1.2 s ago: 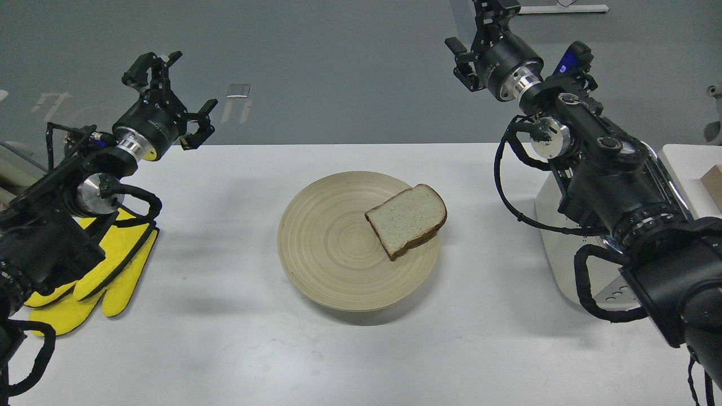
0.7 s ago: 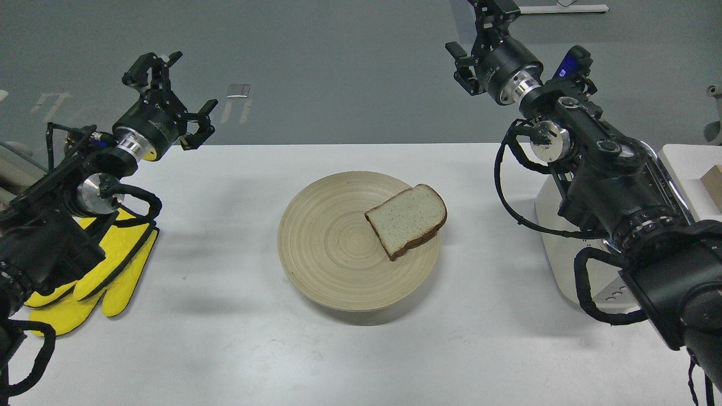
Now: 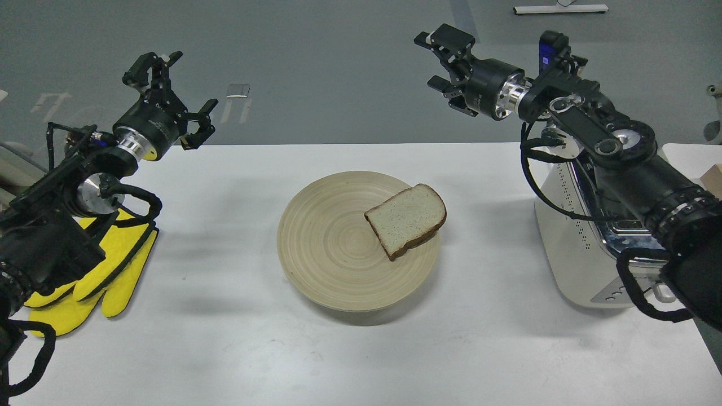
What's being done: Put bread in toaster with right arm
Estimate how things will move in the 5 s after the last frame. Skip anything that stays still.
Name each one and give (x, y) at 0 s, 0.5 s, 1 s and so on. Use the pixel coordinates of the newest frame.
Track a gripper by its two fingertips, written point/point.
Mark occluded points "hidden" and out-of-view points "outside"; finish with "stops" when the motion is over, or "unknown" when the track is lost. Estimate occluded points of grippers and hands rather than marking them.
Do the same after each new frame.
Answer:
slice of bread: (407, 220) (407, 220) (407, 220) (407, 220) (407, 220) (406, 221) (401, 223) (396, 214) (441, 139) (547, 91) (605, 100)
robot's right gripper: (416, 50)/(432, 87) (422, 117)/(461, 116) (416, 182)/(454, 174) (422, 207)/(458, 198) (417, 208)/(445, 201) (424, 210)/(438, 206) (430, 206)/(430, 206) (424, 192)/(424, 192) (453, 114)/(453, 114) (585, 54)/(585, 54) (684, 77)/(684, 77)

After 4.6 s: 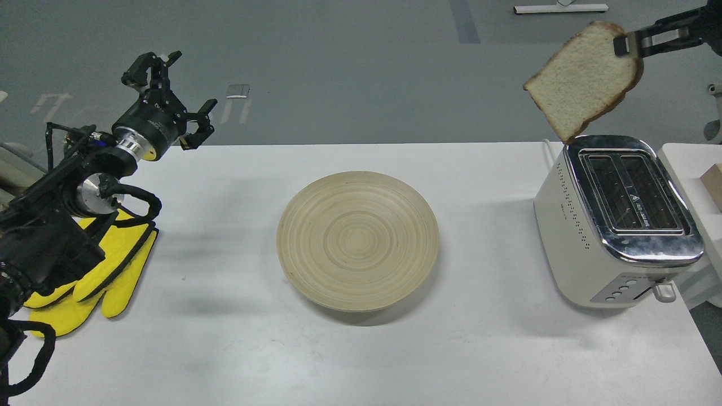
slice of bread: (584, 80) (614, 108) (644, 137) (662, 161) (662, 163) (661, 164) (658, 172) (629, 188) (608, 197) stops
robot's right gripper: (623, 49)/(623, 49) (694, 95)/(694, 95) (704, 122)/(704, 122) (704, 133)/(704, 133) (708, 135)/(708, 135) (701, 137)/(701, 137) (695, 145)/(700, 145) (670, 145)/outside (633, 53)/(690, 66) outside/(511, 15) (449, 6)/(441, 54)

